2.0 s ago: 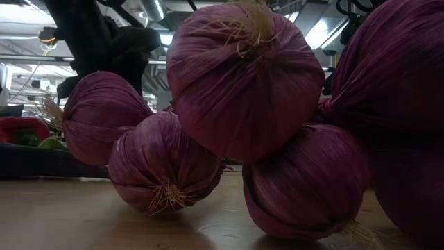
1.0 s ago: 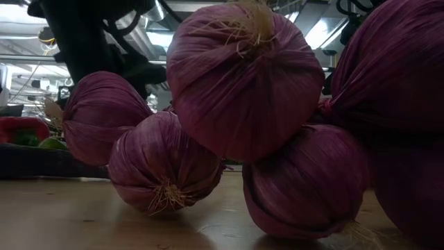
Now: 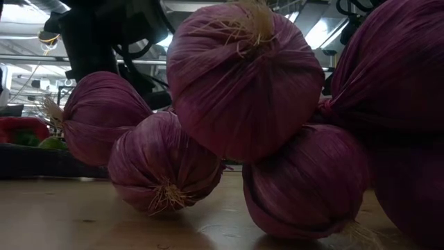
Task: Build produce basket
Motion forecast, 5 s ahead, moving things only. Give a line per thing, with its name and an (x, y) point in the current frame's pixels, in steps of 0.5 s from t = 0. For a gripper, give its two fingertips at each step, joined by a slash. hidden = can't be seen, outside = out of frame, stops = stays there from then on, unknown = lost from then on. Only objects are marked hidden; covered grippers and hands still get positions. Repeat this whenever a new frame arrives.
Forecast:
robot's left gripper: (114, 169)/(129, 168) (121, 153)/(125, 153) (181, 79)/(184, 76) (227, 58)/(228, 58) (232, 77)/(238, 76) (237, 72)/(243, 71) (176, 87)/(181, 81) (145, 80)/(149, 74) (118, 81)/(120, 80) (87, 107)/(82, 107) (64, 133)/(45, 134)

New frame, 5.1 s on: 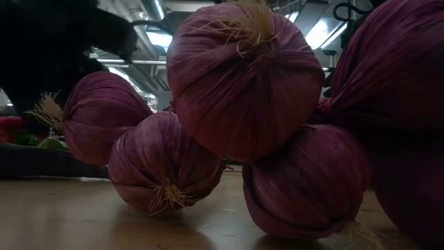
long dark eggplant: (50, 162) (50, 162) (50, 162) (80, 130) (131, 75) hidden hidden hidden hidden hidden hidden
green cucumber: (61, 149) hidden hidden hidden (71, 151) stops
robot's left gripper: (64, 133)/(43, 133) (75, 137)/(52, 136) (62, 177)/(37, 185) (65, 175)/(53, 180) (146, 87)/(145, 89) (219, 57)/(220, 58) (234, 72)/(239, 72) (206, 69)/(212, 71) (138, 76)/(139, 78) (80, 94)/(75, 95) (99, 130)/(91, 133)

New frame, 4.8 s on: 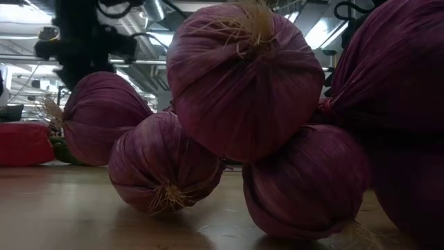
green cucumber: (71, 151) (71, 151) (69, 149) (67, 149) (47, 154) (35, 156) (37, 156) hidden hidden hidden hidden
red bell pepper: (22, 144) (22, 144) (22, 144) (19, 143) (10, 142) (6, 141) stops
robot's left gripper: (101, 113)/(94, 114) (107, 131)/(97, 134) (103, 150)/(91, 157) (100, 154)/(95, 157) (88, 159)/(82, 160) (82, 164)/(73, 167) (107, 152)/(110, 153) (157, 103)/(161, 100) (206, 31)/(210, 27) (222, 46)/(226, 45) (230, 79)/(241, 79)

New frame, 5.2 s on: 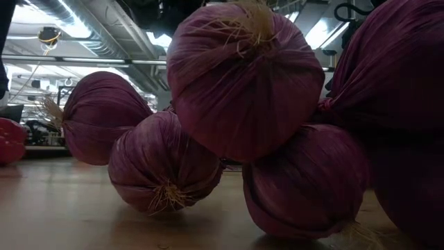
robot's left gripper: (236, 78)/(248, 76) (234, 83)/(240, 70) (149, 102)/(149, 93) (93, 79)/(102, 91) (71, 76)/(76, 87) (107, 83)/(119, 89) (96, 100)/(112, 109) (79, 140)/(95, 148) (68, 150)/(84, 159) (71, 153)/(82, 159) (111, 121)/(120, 125)
robot's right gripper: (322, 99)/(323, 107) (320, 110)/(324, 119) (313, 122)/(318, 131) stops

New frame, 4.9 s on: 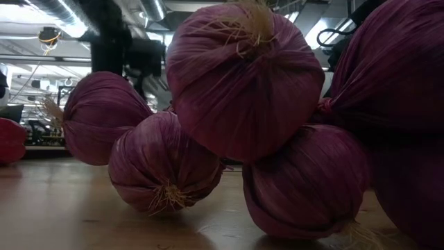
robot's left gripper: (101, 134)/(110, 139) (153, 65)/(163, 67) (203, 52)/(210, 50) (206, 62)/(214, 57) (206, 78)/(216, 73) (141, 92)/(150, 80) (31, 84)/(46, 84) outside outside outside outside

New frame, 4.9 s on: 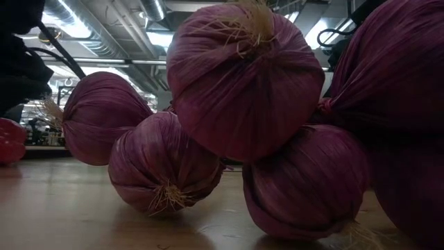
red bell pepper: (6, 141) (6, 141) (24, 142) (108, 92) (170, 67) hidden hidden hidden hidden hidden hidden
robot's left gripper: outside outside outside (98, 84)/(98, 84) (165, 67)/(165, 67) (199, 72)/(204, 71) (226, 32)/(231, 28) outside outside (170, 38)/(168, 34) (158, 52)/(157, 43)

